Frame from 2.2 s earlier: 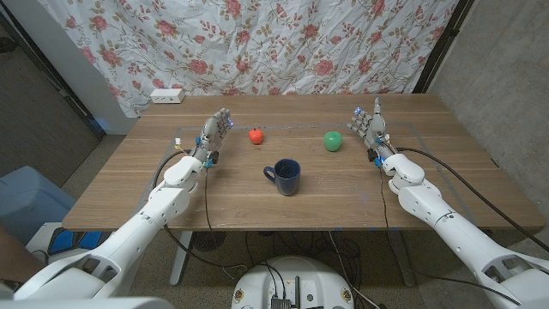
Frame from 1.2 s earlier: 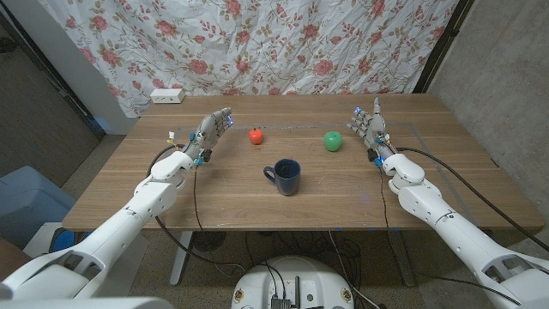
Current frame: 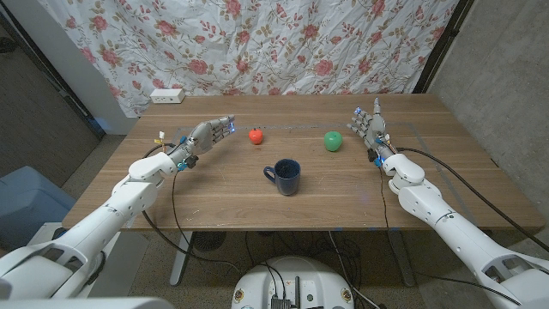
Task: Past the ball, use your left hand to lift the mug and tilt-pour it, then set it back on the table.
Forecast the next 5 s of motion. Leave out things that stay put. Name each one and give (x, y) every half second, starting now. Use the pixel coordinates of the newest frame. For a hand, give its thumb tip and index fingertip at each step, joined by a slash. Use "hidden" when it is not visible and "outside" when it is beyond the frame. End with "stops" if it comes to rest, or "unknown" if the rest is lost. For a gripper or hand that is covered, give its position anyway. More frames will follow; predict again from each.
left robot hand: (218, 122)/(234, 117) (220, 130)/(241, 121) (232, 136)/(249, 127) (238, 143)/(256, 130) (243, 151)/(261, 134) (246, 158)/(265, 138) (248, 164)/(268, 141) (253, 171)/(273, 148) (260, 177)/(279, 154) (267, 179)/(285, 155) (273, 180)/(290, 156)

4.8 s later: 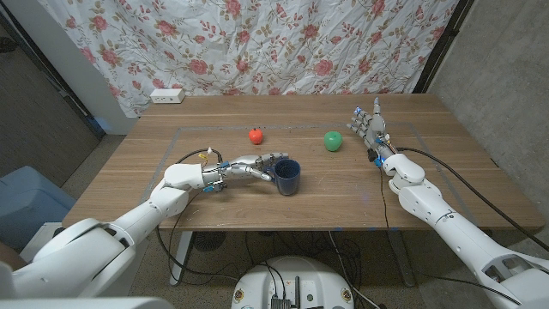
left robot hand: (271, 179)/(288, 155) (275, 180)/(292, 157) (276, 181)/(294, 158) (278, 181)/(296, 159) (280, 182)/(294, 159) (281, 181)/(291, 159) (282, 181)/(290, 159) (282, 182)/(289, 159) (282, 182)/(288, 158) (281, 179)/(286, 156) (281, 177)/(285, 153)

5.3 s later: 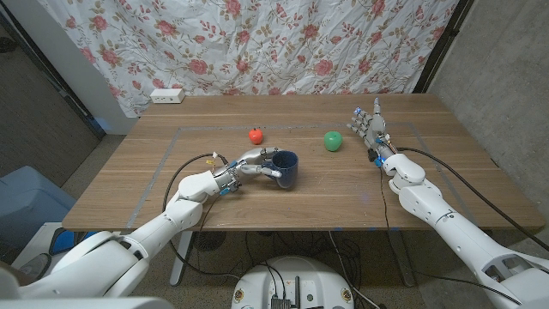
dark blue mug: (283, 169) (280, 165) (278, 161) (276, 157) (274, 153) (272, 151) (269, 149) (269, 148) (269, 148) (270, 152) (268, 156)
left robot hand: (280, 175)/(284, 152) (278, 172)/(281, 148) (277, 167)/(278, 143) (275, 164)/(277, 139) (273, 162)/(276, 136) (270, 160)/(274, 134) (266, 160)/(273, 133) (265, 160)/(273, 133) (264, 162)/(275, 134) (263, 166)/(276, 137) (260, 169)/(276, 141)

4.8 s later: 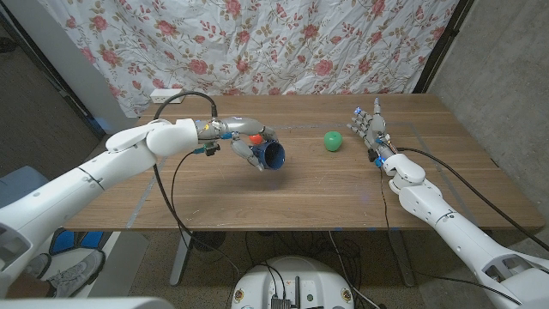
dark blue mug: (269, 154) (267, 156) (266, 155) (264, 155) (262, 154) (258, 154) (255, 155) stops
left robot hand: (262, 168)/(276, 140) (259, 169)/(276, 142) (256, 168)/(276, 142) (253, 167)/(276, 142) (250, 166)/(274, 143) (245, 165)/(271, 145) (242, 165)/(269, 147) (240, 167)/(267, 150) (238, 168)/(265, 153) (238, 167)/(265, 152) (240, 167)/(265, 148)

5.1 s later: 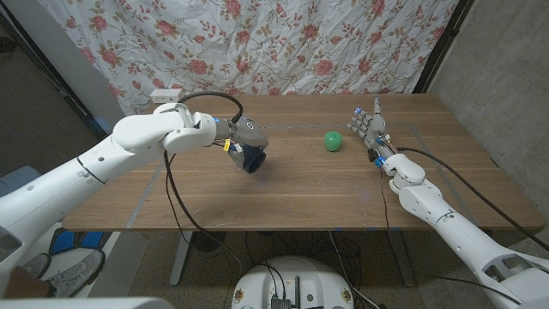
dark blue mug: (251, 157) (251, 155) (252, 154) (254, 153) (256, 152) (257, 153) (257, 154) (260, 157) (264, 160) (270, 162) (274, 164)
left robot hand: (240, 167)/(265, 147) (242, 167)/(263, 142) (245, 167)/(262, 139) (249, 166)/(261, 138) (254, 166)/(260, 136) (258, 166)/(259, 136) (259, 165)/(258, 137) (263, 166)/(260, 140) (268, 167)/(262, 144) (274, 169)/(267, 146) (279, 171)/(272, 149)

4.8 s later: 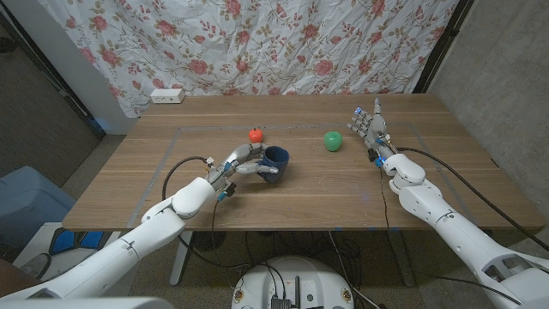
dark blue mug: (273, 163) (277, 165) (283, 166) (286, 167) (288, 167) (288, 167) (287, 166) (287, 164) stops
left robot hand: (277, 171)/(270, 148) (281, 172)/(274, 150) (288, 173)/(280, 152) (292, 173)/(282, 153) (293, 174)/(283, 153) (292, 175)/(283, 153) (292, 172)/(282, 152) (291, 169)/(282, 150) (290, 168)/(281, 149) stops

